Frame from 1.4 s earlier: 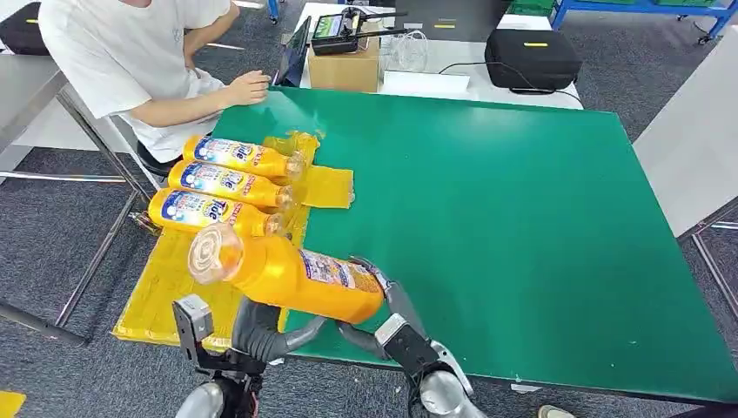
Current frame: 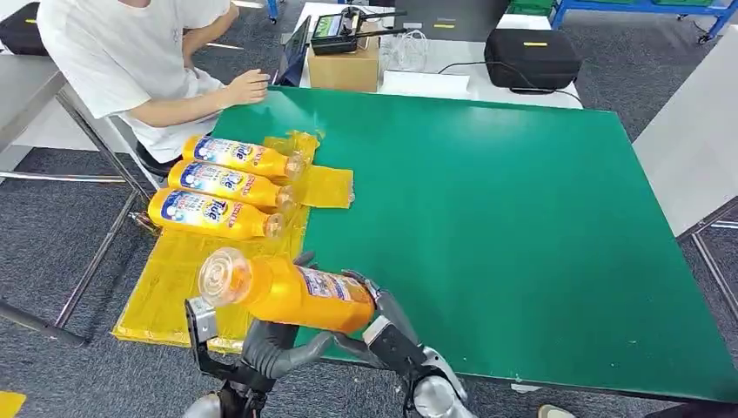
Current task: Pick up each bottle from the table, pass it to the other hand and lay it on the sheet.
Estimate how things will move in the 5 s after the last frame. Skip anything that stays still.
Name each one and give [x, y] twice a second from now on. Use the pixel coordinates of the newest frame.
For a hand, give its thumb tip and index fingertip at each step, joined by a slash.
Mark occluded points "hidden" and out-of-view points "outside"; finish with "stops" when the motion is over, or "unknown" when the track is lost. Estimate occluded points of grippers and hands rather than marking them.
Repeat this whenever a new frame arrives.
orange detergent bottle: [293, 293] [274, 297] [265, 277] [308, 283] [292, 287] [260, 284] [248, 281] [270, 256] [276, 251] stops
orange detergent bottle: [241, 156] [241, 156] [241, 156] [241, 156] [241, 156] [241, 156] [241, 156] [243, 153] [255, 139] [262, 127] [262, 125]
left robot hand: [332, 335]/[312, 254] [325, 320]/[308, 244] [310, 306]/[295, 256] [286, 308]/[289, 245] [272, 310]/[278, 259] [246, 309]/[246, 262] [243, 299]/[247, 256] [266, 277]/[268, 229] [273, 284]/[277, 222] [285, 288]/[275, 206] [273, 276]/[244, 198]
right robot hand: [334, 336]/[344, 270] [323, 338]/[329, 270] [306, 351]/[322, 264] [324, 353]/[348, 281] [363, 338]/[361, 268] [384, 344]/[384, 278] [401, 338]/[401, 275] [399, 334]/[398, 268] [405, 330]/[404, 266] [408, 332]/[407, 268] [398, 333]/[423, 265]
human hand: [259, 73]/[270, 76] [259, 73]/[270, 76] [266, 58]/[278, 60] [270, 62]/[283, 65] [271, 64]/[285, 67] [268, 59]/[285, 67] stops

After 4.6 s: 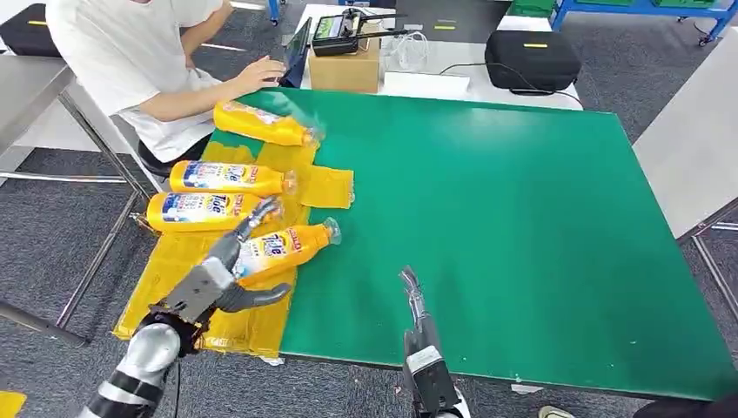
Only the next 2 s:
left robot hand: [288, 288]/[274, 201] [269, 273]/[237, 198] [257, 269]/[240, 209] [261, 269]/[246, 212] [261, 269]/[247, 212]
right robot hand: [408, 333]/[407, 268] [396, 333]/[427, 264] [386, 324]/[454, 259] stops

